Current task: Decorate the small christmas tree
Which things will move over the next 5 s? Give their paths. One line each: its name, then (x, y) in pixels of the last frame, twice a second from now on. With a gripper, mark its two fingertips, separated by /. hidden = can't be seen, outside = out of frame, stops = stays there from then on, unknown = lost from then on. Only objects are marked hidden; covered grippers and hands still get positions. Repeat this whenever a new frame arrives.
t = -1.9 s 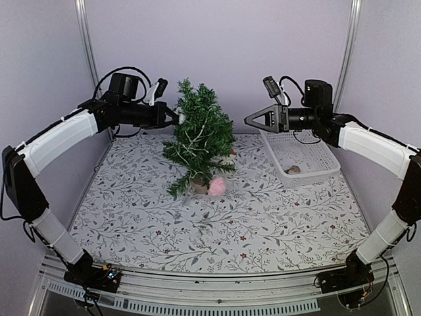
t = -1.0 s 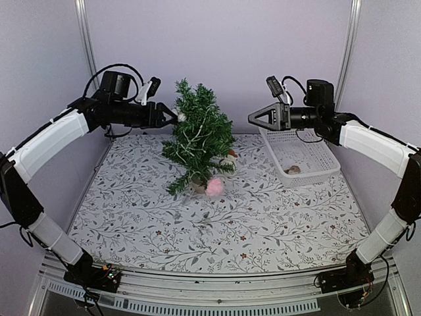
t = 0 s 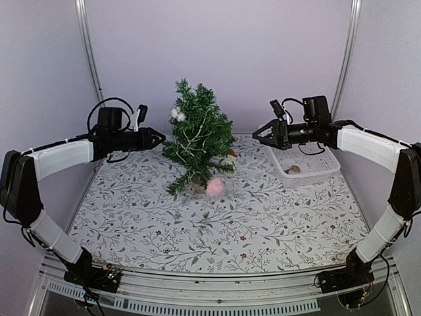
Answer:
burlap bow: (293, 170) (293, 170) (293, 170) (291, 166) (288, 161) (268, 148) (241, 151) (229, 160) (225, 166) (213, 187) (213, 212)
robot's left gripper: (159, 140)/(165, 138) (164, 151)/(167, 151) (161, 151)/(166, 150) (159, 151)/(165, 150) (152, 144)/(157, 143) (147, 134)/(154, 135) (206, 140)/(213, 146) (222, 156)/(228, 161) (225, 169)/(226, 170) (211, 173)/(211, 173) (190, 179)/(192, 180)
robot's right gripper: (254, 136)/(261, 141) (275, 133)/(286, 139) (291, 152)/(302, 154) (294, 169)/(300, 169) (298, 159)/(298, 159) (294, 128)/(295, 128) (254, 135)/(254, 135) (238, 154)/(238, 154) (237, 157)/(237, 156) (231, 152)/(236, 148) (236, 164)/(246, 156)

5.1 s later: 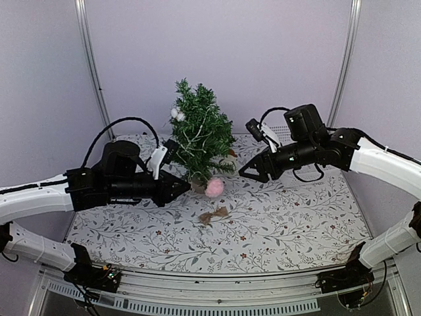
burlap bow: (213, 215) (213, 215) (213, 215) (207, 222) (203, 228) (206, 230) (205, 231) (200, 238) (198, 239) (195, 213) (198, 148)
robot's left gripper: (188, 186)/(191, 188) (187, 213)/(192, 217) (184, 211)/(190, 216) (186, 216)/(191, 221) (198, 228)/(201, 236) (203, 232)/(203, 242) (206, 224)/(207, 235) (197, 237)/(197, 241) (196, 241)/(196, 244) (194, 209)/(194, 209) (173, 135)/(173, 135)
robot's right gripper: (240, 172)/(250, 165) (243, 203)/(251, 200) (227, 209)/(232, 208) (220, 216)/(222, 215) (218, 234)/(220, 232) (235, 227)/(238, 225) (239, 222)/(242, 220) (242, 220)/(245, 219) (243, 219)/(246, 217) (244, 214)/(247, 213) (248, 202)/(252, 201)

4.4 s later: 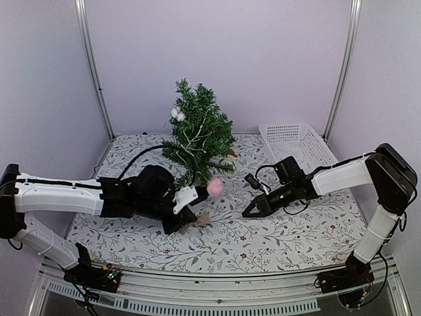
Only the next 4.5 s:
burlap bow: (195, 222) (197, 156) (200, 91) (204, 62) (199, 69) (199, 76) (200, 85) (201, 94) stops
robot's left gripper: (195, 219)/(195, 219) (171, 151)/(171, 151) (181, 60)/(181, 60) (201, 60)/(201, 60) (194, 70)/(194, 69) (189, 74)/(195, 71) (187, 74)/(200, 68) (144, 54)/(168, 42) (108, 111)/(131, 100) (113, 172)/(135, 165)
robot's right gripper: (244, 215)/(247, 214) (248, 203)/(251, 202) (248, 198)/(252, 197) (248, 197)/(252, 197) (248, 195)/(251, 194) (247, 195)/(251, 194) (247, 195)/(251, 194) (251, 178)/(256, 177) (279, 138)/(291, 137) (294, 162)/(310, 166)

